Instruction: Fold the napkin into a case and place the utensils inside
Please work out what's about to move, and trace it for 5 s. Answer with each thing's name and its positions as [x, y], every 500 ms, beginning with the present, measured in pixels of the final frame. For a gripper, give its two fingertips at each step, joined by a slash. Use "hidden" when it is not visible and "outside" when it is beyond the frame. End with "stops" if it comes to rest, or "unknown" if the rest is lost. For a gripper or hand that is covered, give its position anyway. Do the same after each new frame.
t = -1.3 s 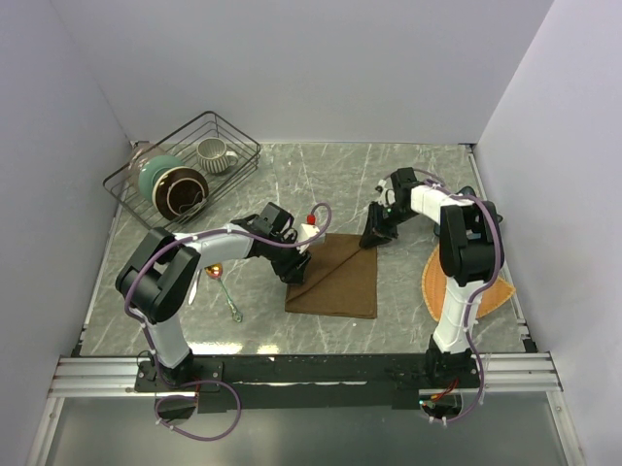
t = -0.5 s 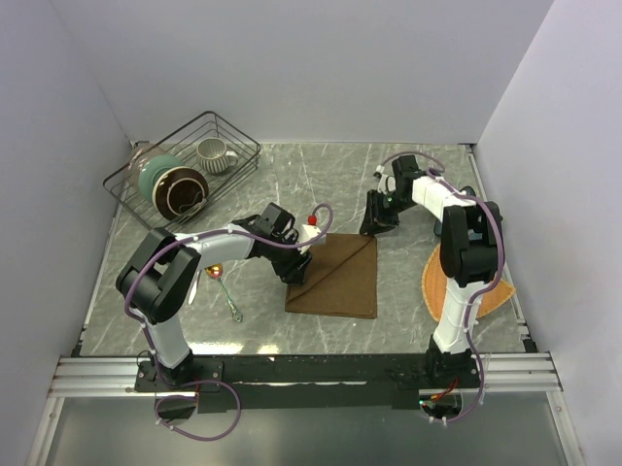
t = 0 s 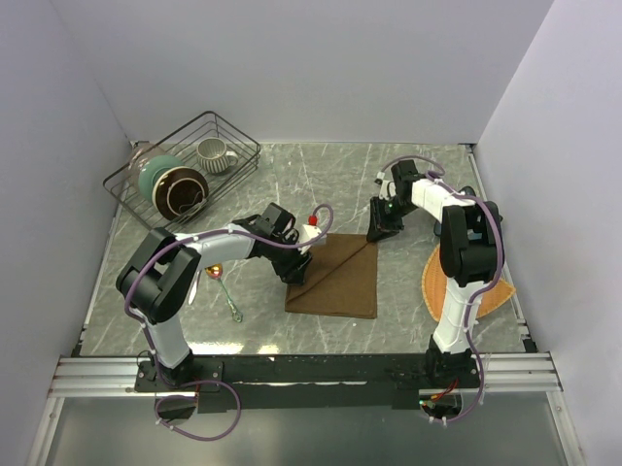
robot's left gripper: [299, 274]/[303, 284] [299, 274]/[304, 284] [299, 274]/[304, 284] [299, 274]/[304, 284] [299, 274]/[304, 284] [299, 274]/[304, 284] [299, 274]/[304, 284] [299, 274]/[304, 284] [290, 234]/[305, 257] [305, 273]/[316, 279] [306, 294]/[318, 286]
robot's right gripper: [368, 239]/[374, 240] [358, 230]/[369, 230] [354, 232]/[364, 231] [362, 241]/[368, 239] [355, 237]/[365, 235] [351, 231]/[362, 229] [357, 237]/[360, 236] [360, 240]/[362, 239] [349, 228]/[369, 223] [320, 233]/[336, 235] [308, 250]/[323, 263]

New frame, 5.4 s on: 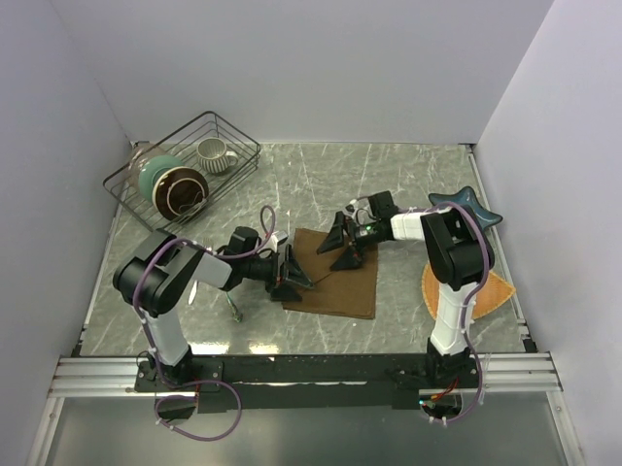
brown cloth napkin: [332, 274] [332, 274] [332, 275] [332, 275] [332, 275] [332, 275] [332, 276] [327, 284] [327, 284] [327, 285] [319, 287]
robot's left gripper: [301, 299]/[313, 287] [318, 272]/[329, 267] [317, 281]/[329, 271] [317, 278]/[330, 271] [294, 218]/[309, 229] [274, 253]/[281, 263] [271, 264]/[276, 273] [269, 263]/[279, 270] [266, 305]/[265, 311] [267, 304]/[267, 308] [266, 261]/[269, 267]
robot's right gripper: [318, 252]/[331, 267] [313, 239]/[325, 253] [340, 230]/[350, 247] [347, 224]/[359, 238] [374, 264]/[384, 269] [377, 273]/[387, 277] [375, 268]/[378, 269] [358, 290]/[376, 295] [368, 238]/[387, 242] [368, 260]/[377, 263] [346, 302]/[363, 309]

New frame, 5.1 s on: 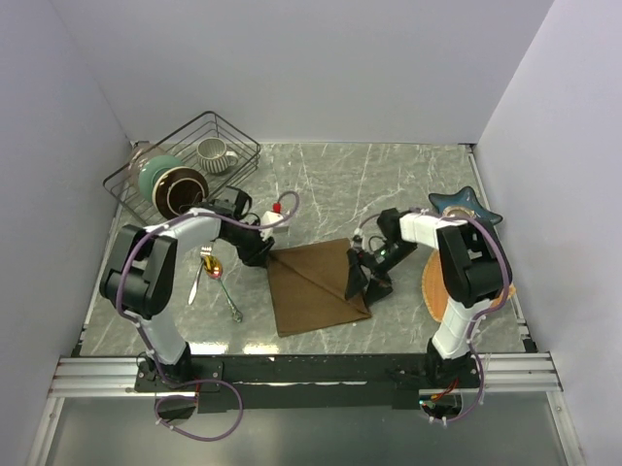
robot's left gripper: [264, 257]/[266, 265] [265, 235]/[268, 243] [276, 233]/[281, 242] [286, 242]/[290, 249] [270, 276]/[274, 282] [267, 250]/[277, 261] [294, 232]/[304, 238] [305, 240]/[312, 243] [306, 245]/[311, 248] stops
robot's right gripper: [346, 298]/[363, 304] [362, 245]/[374, 249] [361, 268]/[373, 273] [361, 279]/[374, 284] [351, 255]/[360, 258] [329, 256]/[331, 257] [324, 253]/[324, 253] [321, 251]/[321, 251] stops

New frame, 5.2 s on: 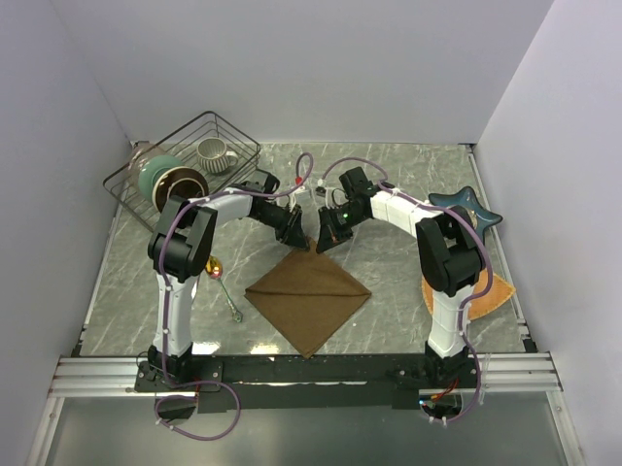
brown cloth napkin: [308, 296] [307, 296] [305, 295] [301, 294] [301, 294] [301, 294] [304, 256] [308, 179] [302, 219] [303, 241] [310, 256]
robot's left gripper: [309, 248]/[310, 249] [307, 250]/[307, 250] [303, 247]/[303, 247] [299, 247]/[299, 247] [299, 247]/[299, 247] [298, 245]/[298, 245] [296, 237]/[296, 237] [288, 177]/[288, 177] [284, 249]/[284, 249] [285, 276]/[285, 276] [278, 287]/[267, 305]
robot's right gripper: [317, 251]/[317, 251] [337, 260]/[352, 254] [343, 284]/[355, 277] [346, 285]/[351, 282] [343, 283]/[350, 283] [345, 286]/[350, 285] [352, 275]/[352, 275] [358, 167]/[358, 167] [349, 243]/[349, 243] [350, 257]/[350, 257] [356, 271]/[356, 271]

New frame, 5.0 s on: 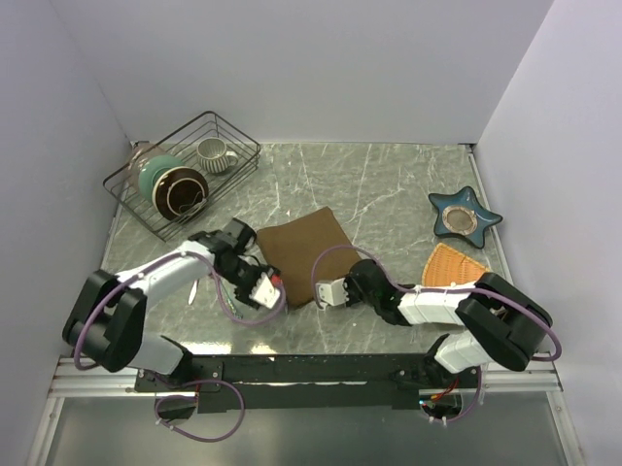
robot's left gripper: [278, 287]/[267, 305] [245, 234]/[248, 248] [249, 224]/[258, 231] [249, 240]/[257, 234] [247, 245]/[257, 232] [248, 244]/[258, 230] [248, 243]/[259, 226] [252, 247]/[263, 229] [260, 246]/[271, 228] stops
robot's right gripper: [356, 271]/[356, 271] [359, 276]/[358, 252] [329, 259]/[335, 242] [297, 297]/[302, 281] [292, 304]/[298, 290] [288, 310]/[294, 293] [295, 296]/[295, 296] stops

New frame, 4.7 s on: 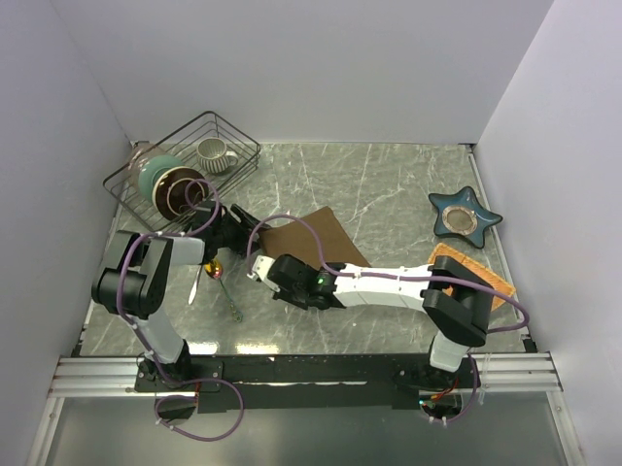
robot's left gripper: [260, 244]/[270, 227] [256, 238]/[264, 227] [251, 224]/[260, 220] [257, 235]/[269, 231] [264, 236]/[264, 236] [262, 238]/[262, 238] [255, 240]/[264, 236] [259, 241]/[261, 240] [256, 239]/[263, 236] [259, 238]/[259, 238] [251, 243]/[262, 239]
robot's right gripper: [298, 292]/[298, 292] [301, 298]/[301, 298] [300, 305]/[306, 292] [318, 288]/[325, 280] [322, 288]/[330, 280] [321, 288]/[328, 280] [315, 288]/[322, 280] [310, 291]/[316, 283] [310, 291]/[317, 283] [310, 291]/[317, 283] [304, 291]/[308, 287]

